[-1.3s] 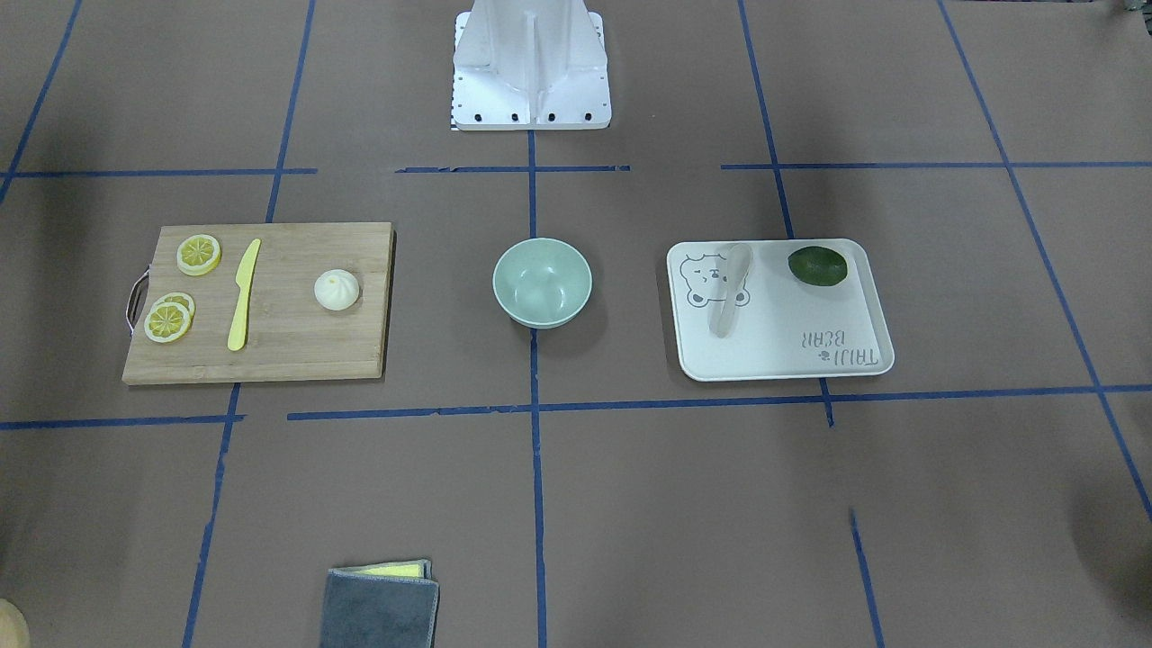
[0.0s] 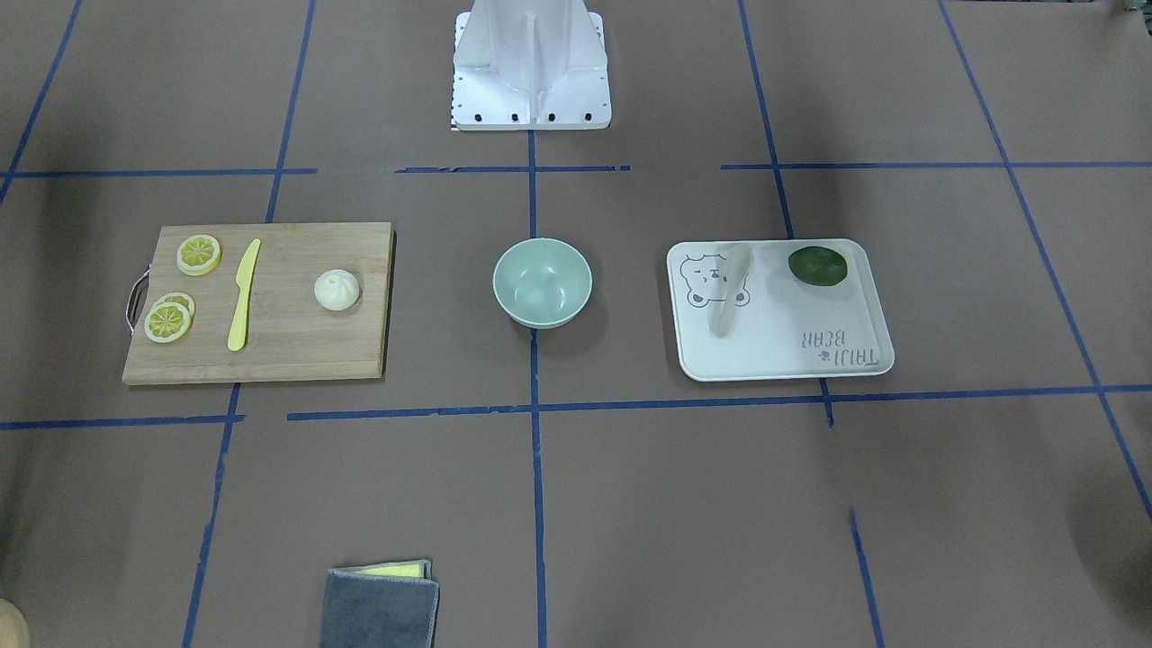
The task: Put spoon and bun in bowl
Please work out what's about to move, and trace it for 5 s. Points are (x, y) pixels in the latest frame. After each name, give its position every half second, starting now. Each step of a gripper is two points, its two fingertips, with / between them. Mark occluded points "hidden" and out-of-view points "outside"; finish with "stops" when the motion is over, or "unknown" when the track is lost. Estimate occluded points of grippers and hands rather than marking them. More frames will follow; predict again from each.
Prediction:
white spoon: (729, 290) (729, 290) (729, 290) (729, 290) (729, 290) (729, 290) (729, 290) (711, 291) (647, 293) (592, 297) (539, 302)
robot's left gripper: outside (1085, 260)/(1025, 231) (880, 286)/(826, 256) (793, 304)/(737, 280) (761, 305)/(711, 285) (755, 308)/(713, 292) (750, 310)/(718, 297) (724, 305)/(716, 302) (652, 297)/(642, 292) (566, 285)/(556, 279) (539, 305)/(529, 300)
robot's right gripper: outside outside (20, 253)/outside (28, 254)/outside (27, 255)/outside (29, 255)/outside (30, 255)/outside (30, 256)/outside (31, 255)/outside (42, 252)/outside (110, 246)/(43, 274)

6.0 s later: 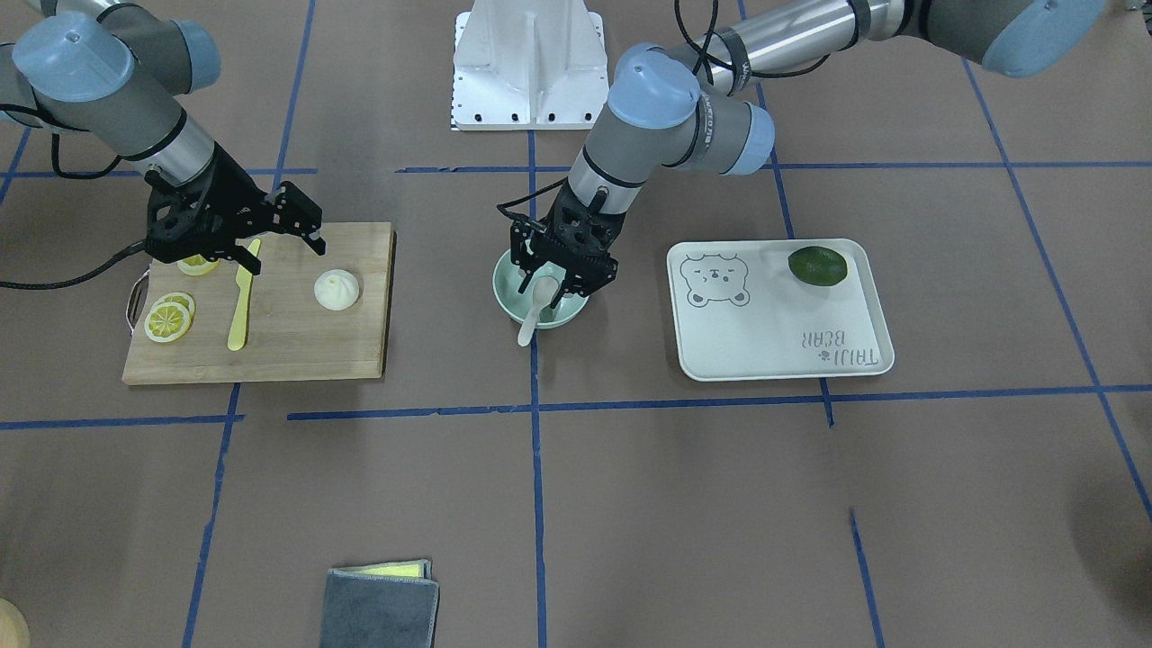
round white bun: (337, 288) (337, 288) (337, 288) (343, 287) (358, 286) (372, 285) (438, 268) (501, 256) (525, 261) (527, 272) (529, 281)
robot's left gripper: (548, 304)/(527, 293) (598, 310)/(536, 280) (610, 308)/(546, 277) (616, 309)/(552, 278) (618, 309)/(554, 279) (621, 306)/(556, 275) (709, 306)/(640, 273) (782, 315)/(713, 281) (785, 316)/(716, 282) (789, 316)/(720, 283) (900, 338)/(827, 308)
robot's right gripper: (320, 253)/(261, 272) (365, 258)/(306, 268) (361, 266)/(304, 271) (354, 275)/(313, 278) (346, 280)/(318, 282) (352, 276)/(346, 277) (437, 252)/(431, 254) (510, 238)/(506, 239) (533, 246)/(526, 247) (553, 242)/(506, 249) (425, 252)/(358, 261)

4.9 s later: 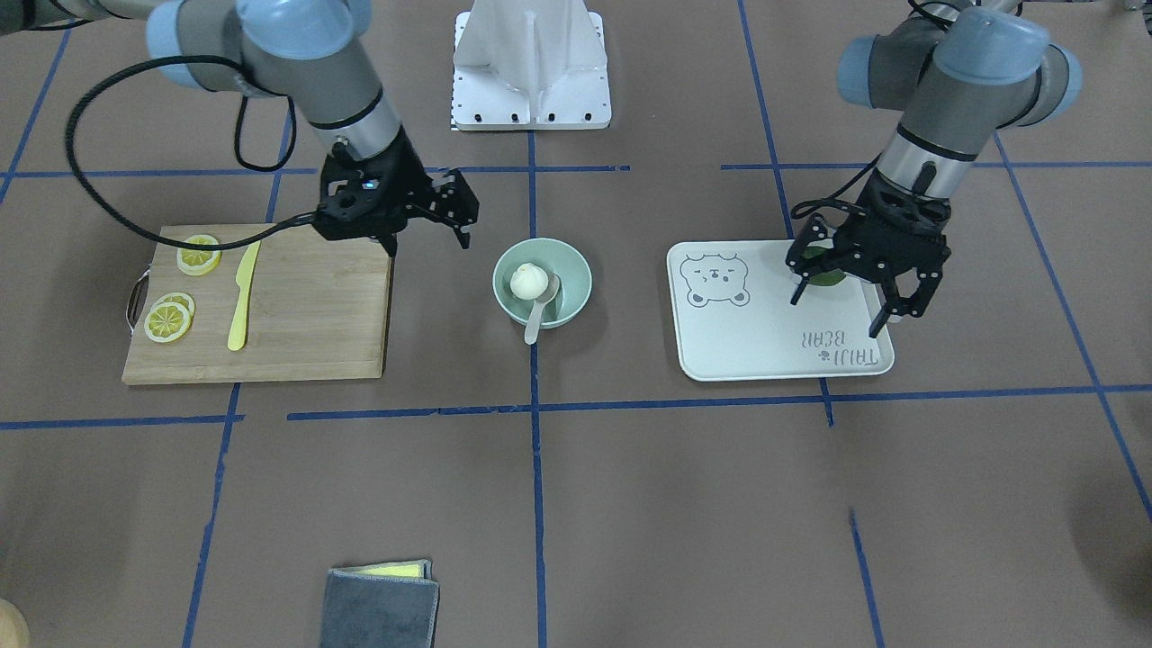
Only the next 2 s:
robot's left gripper: (868, 333)/(796, 303) (1047, 348)/(969, 313) outside/(1150, 313) outside outside
robot's right gripper: (464, 246)/(397, 254) (257, 287)/(180, 299) (48, 288)/outside outside outside

